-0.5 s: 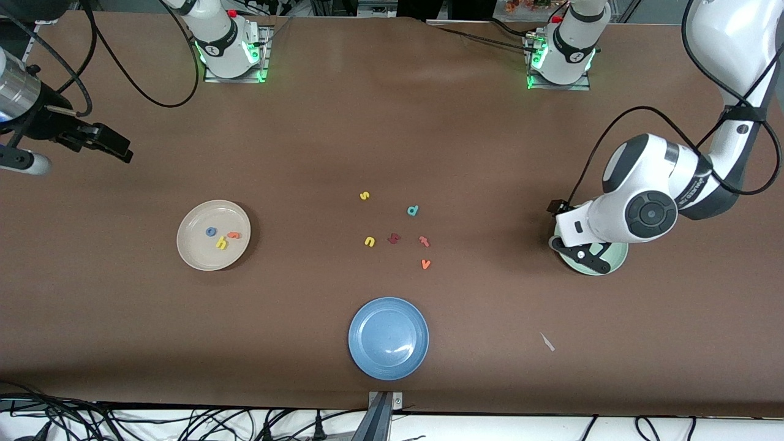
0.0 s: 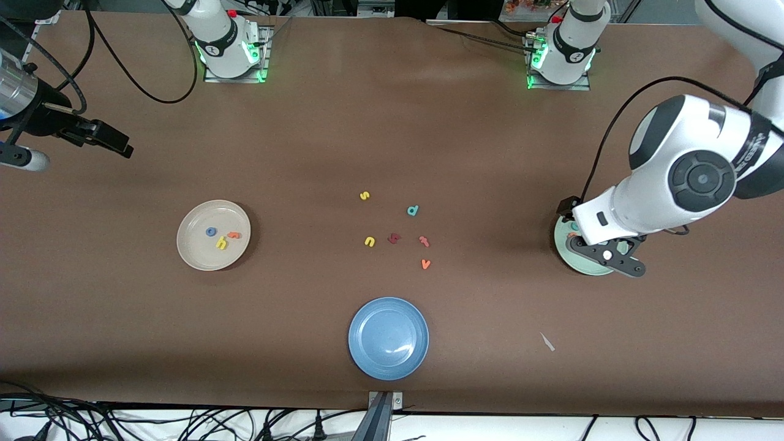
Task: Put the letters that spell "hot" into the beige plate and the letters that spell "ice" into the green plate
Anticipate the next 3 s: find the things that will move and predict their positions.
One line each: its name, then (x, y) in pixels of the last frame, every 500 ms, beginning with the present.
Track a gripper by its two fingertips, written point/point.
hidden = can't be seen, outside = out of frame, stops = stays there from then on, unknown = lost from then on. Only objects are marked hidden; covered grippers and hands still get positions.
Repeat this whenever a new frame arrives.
robot's left gripper: (566, 217)/(606, 235) (571, 202)/(616, 219) (593, 177)/(641, 188) (613, 167)/(661, 174) (626, 168)/(674, 174) stops
robot's right gripper: (85, 143)/(128, 153) (90, 143)/(132, 153) (82, 146)/(125, 155) (73, 149)/(118, 153) stops

